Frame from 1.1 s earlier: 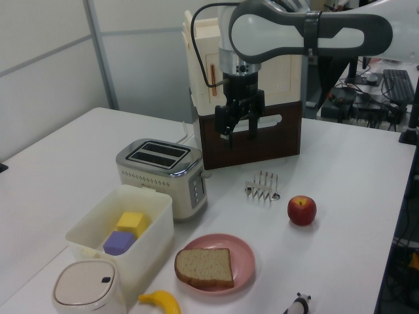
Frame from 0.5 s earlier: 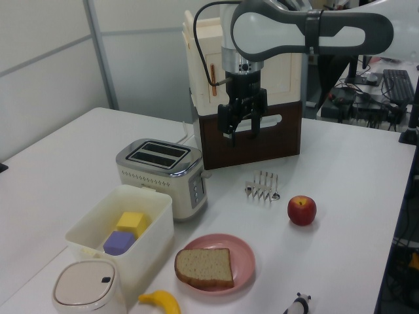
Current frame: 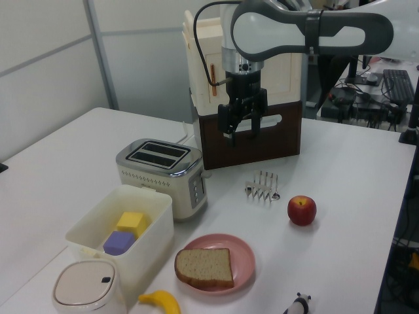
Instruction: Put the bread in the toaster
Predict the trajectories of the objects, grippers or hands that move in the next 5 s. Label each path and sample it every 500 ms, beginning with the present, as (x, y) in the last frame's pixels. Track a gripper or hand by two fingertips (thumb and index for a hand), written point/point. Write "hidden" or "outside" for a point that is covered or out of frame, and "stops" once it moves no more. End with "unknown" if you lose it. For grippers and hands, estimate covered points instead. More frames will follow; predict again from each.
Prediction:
human hand: outside outside outside (240, 290)/(248, 294) (371, 311)/(390, 310) outside outside outside outside outside outside
gripper: (255, 132)/(232, 146) (255, 133)/(232, 146) (253, 132)/(231, 146) (251, 133)/(229, 146) (251, 133)/(229, 146) (251, 134)/(231, 148) (266, 127)/(249, 141) (275, 135)/(262, 149) (270, 153)/(259, 168) (265, 163)/(258, 173) (238, 144)/(236, 146)

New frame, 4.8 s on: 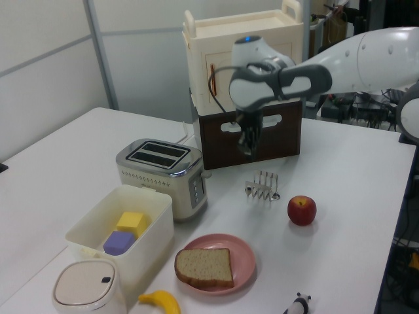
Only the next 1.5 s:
gripper: (252, 158)/(250, 160) (207, 120)/(204, 121) (170, 139)/(162, 144) (188, 124)/(166, 136)

